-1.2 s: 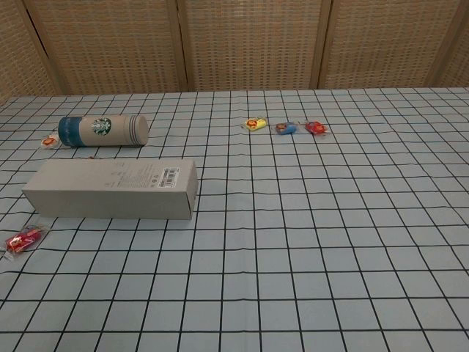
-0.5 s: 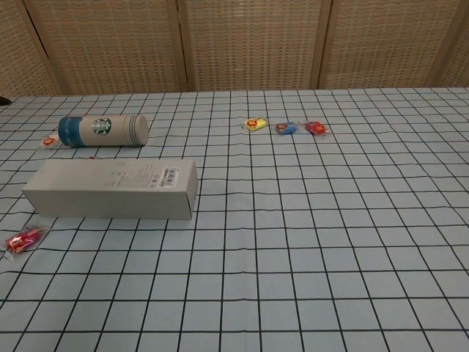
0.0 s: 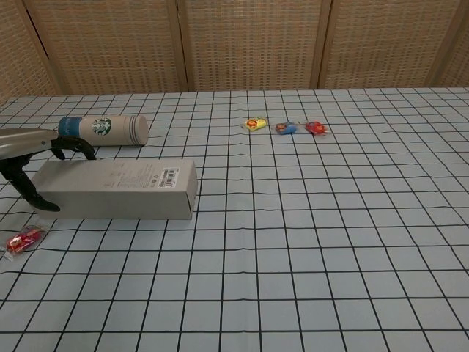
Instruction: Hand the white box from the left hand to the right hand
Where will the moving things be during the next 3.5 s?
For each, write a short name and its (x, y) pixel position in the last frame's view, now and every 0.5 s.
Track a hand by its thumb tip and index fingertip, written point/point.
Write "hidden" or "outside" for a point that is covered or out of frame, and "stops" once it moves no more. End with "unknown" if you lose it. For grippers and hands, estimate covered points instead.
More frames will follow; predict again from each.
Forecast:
long white box: (111, 189) (121, 163) (218, 132) (319, 108) (353, 113) (350, 113) (349, 107) (358, 107)
left robot hand: (59, 210)/(95, 159) (77, 191)/(99, 140) (166, 164)/(182, 111) (258, 143)/(271, 88) (286, 148)/(298, 91) (282, 147)/(294, 89) (283, 143)/(301, 71) (253, 118)/(273, 32)
right robot hand: outside outside outside outside (418, 126)/(357, 49) (410, 139)/(361, 71) (408, 135)/(372, 67) (415, 136)/(381, 68)

